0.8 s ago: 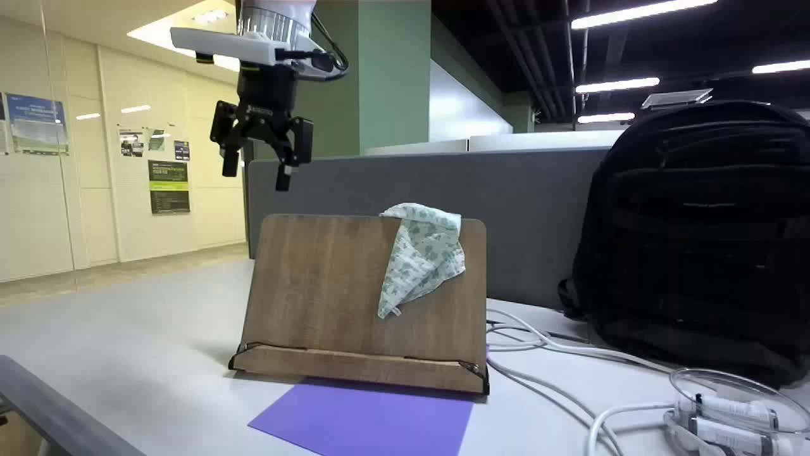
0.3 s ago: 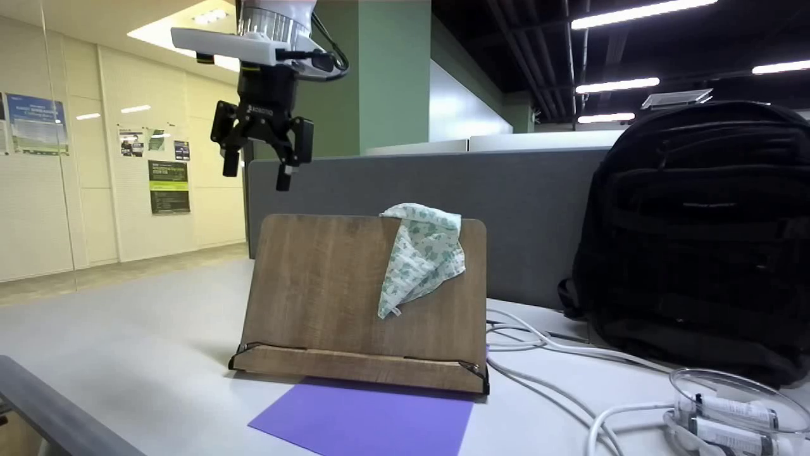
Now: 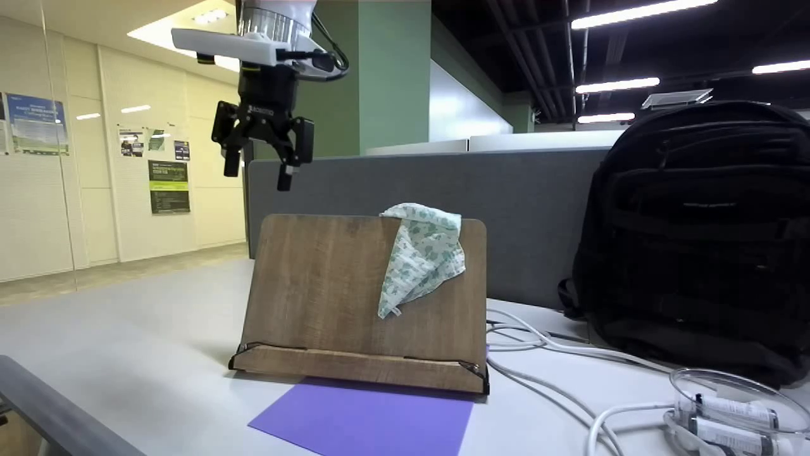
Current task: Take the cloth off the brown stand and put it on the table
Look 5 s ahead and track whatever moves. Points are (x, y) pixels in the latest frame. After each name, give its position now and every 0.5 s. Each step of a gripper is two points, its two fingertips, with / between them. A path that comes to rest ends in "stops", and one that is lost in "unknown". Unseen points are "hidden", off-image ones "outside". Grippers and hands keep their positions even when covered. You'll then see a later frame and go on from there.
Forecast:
white and green patterned cloth: (421, 255) (421, 255) (421, 255) (421, 255) (421, 255) (421, 255) (421, 255) (421, 255) (420, 257) (412, 271) (387, 322)
gripper: (282, 190)/(233, 178) (367, 163)/(320, 160) (448, 142)/(397, 146) (455, 154)/(400, 167) (456, 161)/(405, 173) (439, 193)/(390, 197) (429, 205)/(382, 206) (425, 212)/(403, 213) (418, 214)/(418, 214) (407, 222)/(407, 222) (354, 253)/(353, 253)

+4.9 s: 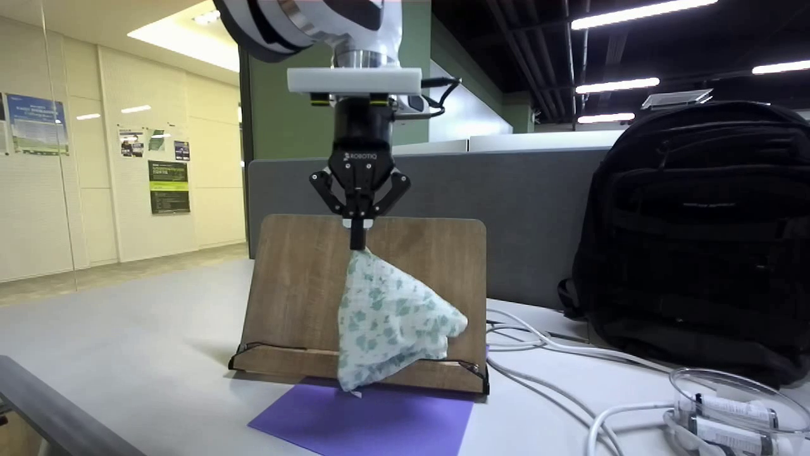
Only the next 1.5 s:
white and green patterned cloth: (390, 318) (369, 351) (348, 384) (328, 415)
gripper: (359, 249)/(358, 249) (337, 272)/(337, 272) (367, 271)/(347, 267) (399, 260)/(356, 251)

